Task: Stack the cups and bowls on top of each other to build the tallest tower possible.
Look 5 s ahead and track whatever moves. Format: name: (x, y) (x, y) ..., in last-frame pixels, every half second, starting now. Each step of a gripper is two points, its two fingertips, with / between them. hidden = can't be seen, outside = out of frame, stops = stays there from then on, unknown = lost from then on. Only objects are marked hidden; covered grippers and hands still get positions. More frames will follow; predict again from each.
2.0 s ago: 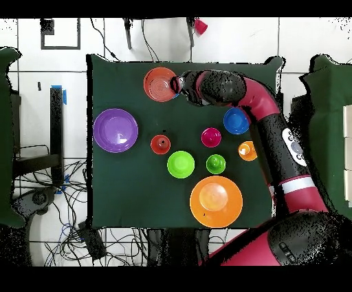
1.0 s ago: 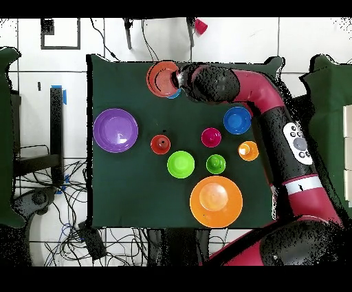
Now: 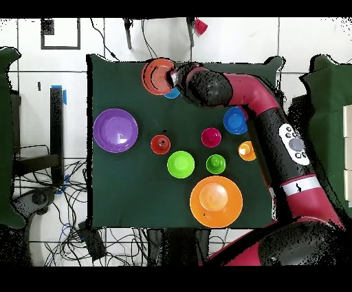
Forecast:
red bowl: (159, 77) (160, 78) (164, 80) (167, 81) (167, 80) (167, 80) (167, 80) (165, 79) stops
gripper: (173, 68)/(173, 68) (174, 70)/(174, 70) (177, 72)/(177, 72) (180, 74)/(180, 74) (181, 73)/(181, 73) (181, 73)/(181, 73) (180, 73)/(180, 73) (179, 72)/(179, 72) stops

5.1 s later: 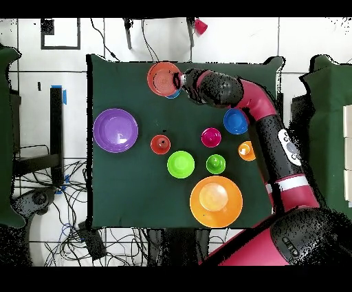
red bowl: (164, 79) (167, 77) (169, 74) (170, 73) (169, 73) (173, 74) (177, 75) (177, 77) (176, 80) (173, 86) (168, 89)
gripper: (176, 73)/(176, 73) (179, 70)/(179, 70) (183, 67)/(183, 67) (183, 67)/(183, 67) (183, 67)/(183, 67) (185, 68)/(185, 68) (190, 68)/(190, 68) (191, 69)/(191, 69) (189, 72)/(189, 72) (186, 79)/(186, 79) (181, 81)/(181, 81)

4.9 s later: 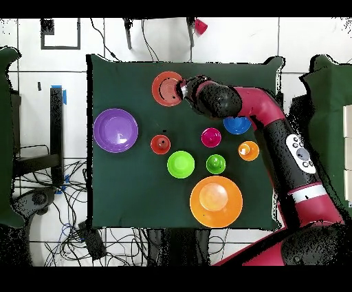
red bowl: (169, 89) (167, 90) (166, 91) (167, 91) (168, 90) (167, 88) (161, 79) (158, 72) (159, 70) (161, 69) (166, 69)
gripper: (181, 80)/(181, 80) (179, 82)/(179, 82) (179, 82)/(179, 82) (180, 82)/(180, 82) (180, 82)/(180, 82) (179, 79)/(179, 79) (172, 69)/(172, 69) (171, 62)/(171, 62) (171, 62)/(171, 62) (174, 61)/(174, 61) (179, 62)/(179, 62)

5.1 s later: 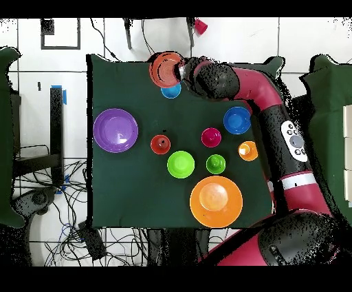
red bowl: (167, 69) (172, 71) (176, 79) (173, 85) (162, 86) (157, 87) (164, 89) (163, 88) (159, 89) (155, 91) (153, 93)
gripper: (181, 62)/(181, 62) (186, 63)/(186, 63) (189, 72)/(189, 72) (186, 77)/(186, 77) (173, 78)/(173, 78) (171, 80)/(171, 80) (179, 83)/(179, 83) (177, 81)/(177, 81) (173, 81)/(173, 81) (168, 85)/(168, 85) (166, 86)/(166, 86)

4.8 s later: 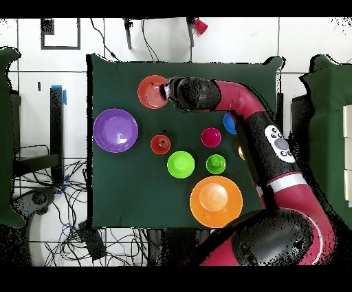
red bowl: (154, 92) (151, 94) (147, 91) (153, 87) (158, 83) (161, 80) (161, 81) (161, 82) (161, 82) (162, 82) (163, 85)
gripper: (167, 85)/(167, 85) (163, 87)/(163, 87) (160, 85)/(160, 85) (166, 82)/(166, 82) (171, 78)/(171, 78) (175, 75)/(175, 75) (173, 77)/(173, 77) (173, 77)/(173, 77) (173, 77)/(173, 77) (175, 77)/(175, 77) (177, 80)/(177, 80)

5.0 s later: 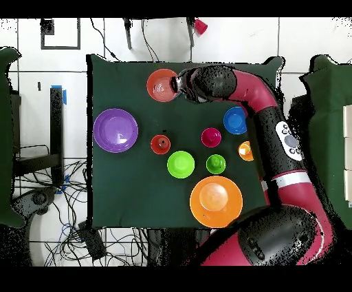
red bowl: (163, 85) (163, 90) (162, 95) (163, 95) (166, 95) (170, 93) (172, 92) (174, 92) (173, 94) (169, 94) (162, 95)
gripper: (177, 80)/(177, 80) (178, 83)/(178, 83) (176, 89)/(176, 89) (177, 89)/(177, 89) (179, 90)/(179, 90) (183, 89)/(183, 89) (186, 87)/(186, 87) (186, 88)/(186, 88) (186, 90)/(186, 90) (184, 89)/(184, 89) (175, 90)/(175, 90)

